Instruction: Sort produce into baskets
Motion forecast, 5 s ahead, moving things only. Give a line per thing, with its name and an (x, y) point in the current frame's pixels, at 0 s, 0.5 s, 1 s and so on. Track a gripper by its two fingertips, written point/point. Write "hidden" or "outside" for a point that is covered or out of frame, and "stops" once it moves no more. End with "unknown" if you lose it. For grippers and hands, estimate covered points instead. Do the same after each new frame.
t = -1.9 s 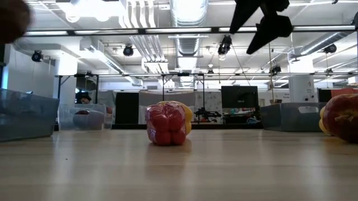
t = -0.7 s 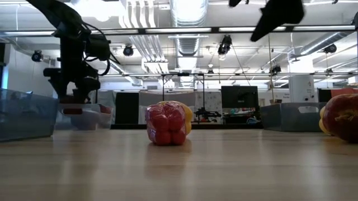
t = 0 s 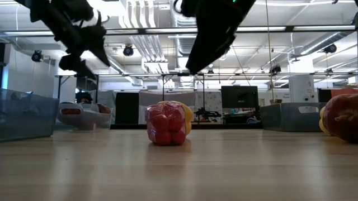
yellow bell pepper: (173, 120) (173, 120) (160, 120) (149, 120) (145, 120) (165, 100) (193, 75) (224, 77) (256, 85) (289, 93) (284, 104)
robot's left gripper: (96, 79)/(109, 67) (113, 71)/(122, 56) (110, 82)/(121, 68) (115, 74)/(123, 59) (119, 57)/(123, 41) (119, 39)/(122, 25) (128, 24)/(131, 11) (121, 14)/outside (105, 17)/outside (102, 19)/(102, 1) (94, 30)/(94, 13)
robot's right gripper: (187, 69)/(190, 74) (178, 104)/(176, 103) (165, 130)/(167, 127) (157, 125)/(152, 118) (149, 128)/(145, 119) (145, 118)/(144, 112) (189, 81)/(193, 78) (239, 73)/(253, 71) (262, 84)/(278, 81) (283, 97)/(299, 91) (277, 108)/(293, 103)

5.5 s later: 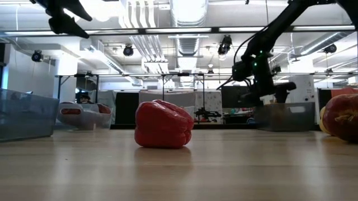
yellow bell pepper: (335, 119) (335, 119) (335, 119) (335, 119) (335, 119) (335, 119) (335, 119) (335, 119) hidden hidden (277, 78)
robot's left gripper: (89, 37)/(91, 21) (88, 31)/(92, 17) (96, 23)/(98, 10) (104, 19)/outside (109, 14)/outside (114, 24)/outside (114, 11)/outside (113, 8)/outside (119, 14)/outside (119, 15)/(121, 1) (119, 20)/(122, 6)
robot's right gripper: (266, 118)/(281, 113) (261, 117)/(278, 111) (255, 101)/(273, 96) (234, 70)/(254, 72) (244, 55)/(263, 60) (304, 61)/(315, 63) (339, 89)/outside (344, 88)/(315, 91) outside/(322, 111) outside/(334, 119) (276, 73)/(271, 71)

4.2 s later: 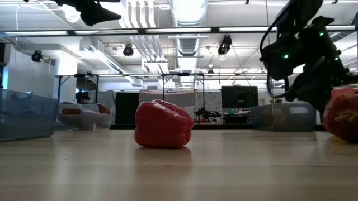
yellow bell pepper: (276, 118) (276, 118) (276, 118) (276, 118) (271, 118) (268, 118) stops
yellow bell pepper: hidden hidden (278, 83) (281, 103) (284, 108) (294, 117) stops
robot's left gripper: (121, 16)/(120, 1) (116, 13)/outside (121, 22)/(124, 9) (131, 23)/(134, 9) (125, 9)/outside outside outside outside outside outside outside
robot's right gripper: outside/(334, 118) (331, 100)/(310, 101) (272, 84)/(276, 81) (272, 106)/(281, 104) (264, 101)/(278, 99) (252, 66)/(267, 67) (265, 40)/(271, 49) (349, 44)/(332, 49) outside outside outside

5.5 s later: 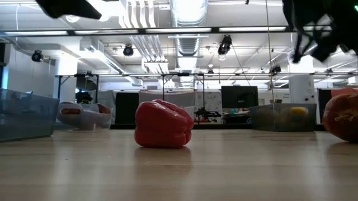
red bell pepper: hidden (237, 100) hidden hidden hidden hidden hidden hidden (147, 102) (65, 63) (23, 78)
robot's left gripper: (101, 15)/outside (103, 35)/(96, 3) (103, 43)/(96, 12) (112, 56)/(104, 26) (133, 84)/(135, 66) (151, 90)/(158, 76) (169, 107)/(176, 95) (165, 135)/(171, 131) (162, 108)/(167, 99) (60, 69)/(56, 64) (17, 91)/(6, 90)
robot's right gripper: outside (256, 84)/(265, 87) (187, 112)/(196, 113) (166, 95)/(177, 100) (198, 40)/(208, 49) (232, 25)/(244, 34) (248, 34)/(258, 44) (250, 32)/(260, 42) (248, 33)/(258, 43) (223, 28)/(238, 39) (221, 25)/(237, 37)

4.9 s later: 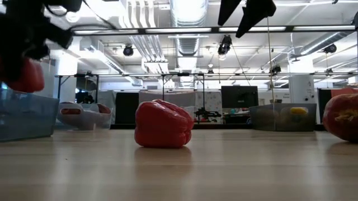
red bell pepper: (163, 124) (163, 124) (163, 124) (163, 124) (163, 124) (163, 124) (163, 124) (164, 124) (164, 124) (156, 119) (113, 93)
red bell pepper: (21, 74) (28, 96) (29, 108) (26, 115) stops
blue translucent basket: (27, 116) (34, 116) stops
robot's left gripper: (22, 81)/(12, 80) (32, 106)/(18, 108) (33, 109)/(17, 115) (24, 111)/outside (32, 89)/(9, 95) (69, 29)/(29, 7) (121, 43)/(87, 23) (156, 87)/(127, 88) (172, 120)/(151, 133) (172, 127)/(157, 136) (125, 90)/(106, 91)
robot's right gripper: (221, 26)/(237, 37) (221, 25)/(237, 37) (220, 25)/(237, 37) (222, 23)/(237, 37) (224, 22)/(238, 36) (232, 20)/(237, 39) outside/(265, 18) outside/(266, 18) outside/(267, 26) outside/(270, 29) (259, 7)/(264, 34)

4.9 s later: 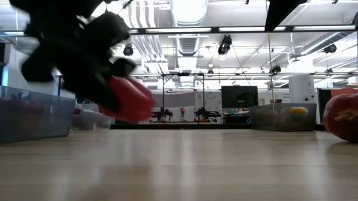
red bell pepper: (126, 99) (63, 69) (49, 92) (47, 102) (48, 107) (49, 113) stops
red bell pepper: (25, 117) (25, 117) (25, 117) (23, 118) (19, 118) (16, 118) stops
robot's left gripper: (139, 106)/(122, 110) (72, 75)/(50, 74) (52, 91)/(29, 90) (58, 109)/(34, 113) (57, 108)/(33, 113) (57, 106)/(29, 111) (66, 90)/(45, 96) (47, 47)/(27, 27) outside outside outside
robot's right gripper: (262, 1)/(267, 31) (227, 27)/(235, 44) (226, 21)/(237, 42) (224, 21)/(238, 42) (223, 20)/(239, 42) (225, 15)/(242, 39) (228, 7)/(246, 33) outside/(239, 23) outside/(225, 21) outside/(230, 26) outside/(231, 29)

